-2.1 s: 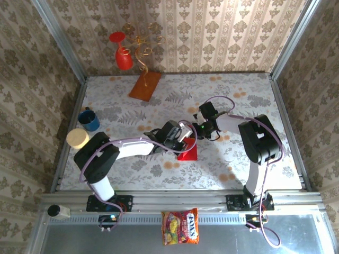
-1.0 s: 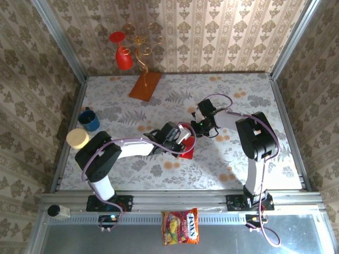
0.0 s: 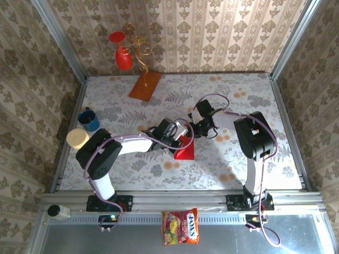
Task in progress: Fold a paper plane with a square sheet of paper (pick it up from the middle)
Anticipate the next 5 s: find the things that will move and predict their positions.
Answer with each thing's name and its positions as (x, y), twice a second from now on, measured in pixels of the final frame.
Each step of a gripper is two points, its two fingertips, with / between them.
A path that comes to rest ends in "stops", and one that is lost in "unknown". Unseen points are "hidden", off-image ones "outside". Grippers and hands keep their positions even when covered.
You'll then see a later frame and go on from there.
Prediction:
robot's right gripper: (187, 138)/(187, 138) (187, 138)/(187, 138) (187, 138)/(187, 138) (187, 138)/(187, 138) (187, 138)/(187, 138) (187, 138)/(187, 138) (186, 132)/(186, 132) (185, 144)/(185, 144) (185, 146)/(185, 146) (188, 140)/(188, 140) (189, 142)/(189, 142)

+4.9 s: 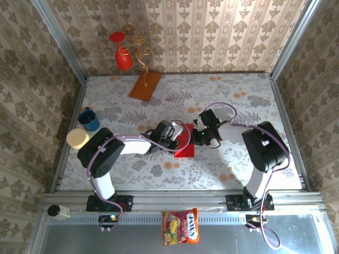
robot's left gripper: (178, 142)/(178, 142) (178, 142)/(178, 142) (178, 142)/(178, 142) (178, 142)/(178, 142) (178, 142)/(178, 142) (176, 133)/(179, 135) (186, 150)/(186, 150) (184, 151)/(184, 151) (179, 153)/(180, 153) (171, 157)/(171, 157) (178, 147)/(178, 147)
robot's right gripper: (190, 143)/(190, 143) (182, 145)/(182, 145) (182, 151)/(182, 151) (185, 142)/(185, 142) (186, 145)/(186, 145) stops

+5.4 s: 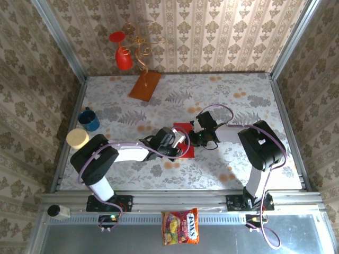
red paper sheet: (184, 140) (184, 140) (184, 140) (184, 140) (184, 140) (184, 140) (183, 140) (184, 138) (186, 136) (188, 134) (187, 133)
robot's left gripper: (181, 152)/(181, 152) (180, 154)/(180, 154) (174, 157)/(174, 157) (182, 149)/(182, 149) (179, 152)/(179, 152) (179, 152)/(179, 152) (179, 153)/(179, 153) (179, 152)/(179, 152) (178, 152)/(178, 152) (181, 142)/(181, 142) (182, 142)/(183, 142)
robot's right gripper: (186, 144)/(186, 144) (186, 144)/(186, 144) (186, 144)/(186, 144) (186, 144)/(186, 144) (187, 144)/(187, 144) (181, 146)/(181, 146) (181, 150)/(181, 150) (185, 144)/(185, 144) (190, 140)/(190, 140) stops

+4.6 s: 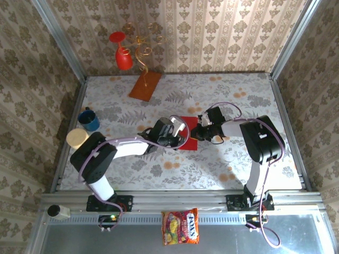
robot's right gripper: (190, 138)/(190, 138) (189, 137)/(189, 137) (190, 135)/(192, 135) (200, 130)/(203, 131) (198, 133)/(203, 136) (191, 137)/(195, 138) (190, 140)/(193, 141) (190, 144)/(195, 145) (190, 145)/(195, 147) (189, 143)/(194, 146) (185, 137)/(189, 139)

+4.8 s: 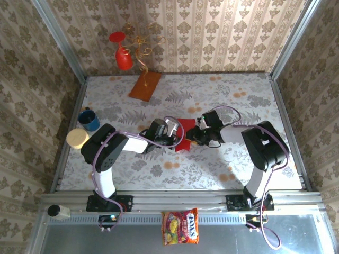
red paper sheet: (184, 135) (185, 135) (185, 135) (189, 134) (211, 129) (200, 138) (193, 143) (188, 145) (184, 145) stops
robot's left gripper: (180, 140)/(180, 140) (180, 140)/(180, 140) (180, 140)/(180, 140) (173, 139)/(173, 139) (155, 131)/(165, 131) (135, 131)/(152, 128) (130, 134)/(147, 130) (140, 133)/(157, 129) (164, 125)/(180, 124) (174, 127)/(188, 126) (173, 128)/(188, 127)
robot's right gripper: (186, 139)/(190, 141) (188, 134)/(192, 136) (188, 136)/(190, 137) (192, 135)/(192, 135) (212, 123)/(212, 123) (201, 136)/(201, 136) (179, 148)/(187, 146) (193, 139)/(196, 139) (192, 146)/(192, 146) (189, 146)/(189, 146) (192, 152)/(192, 152)

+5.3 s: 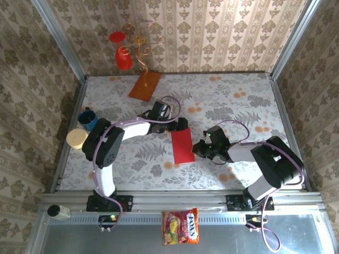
robot's left gripper: (172, 127)/(187, 126) (168, 129)/(182, 127) (162, 141)/(177, 137) (166, 144)/(180, 141) (167, 144)/(181, 141) (170, 145)/(184, 142) (173, 143)/(187, 140) (170, 145)/(186, 142) (170, 146)/(186, 144) (173, 145)/(188, 142) (174, 140)/(187, 136)
robot's right gripper: (192, 152)/(192, 152) (192, 150)/(192, 150) (188, 147)/(188, 147) stops

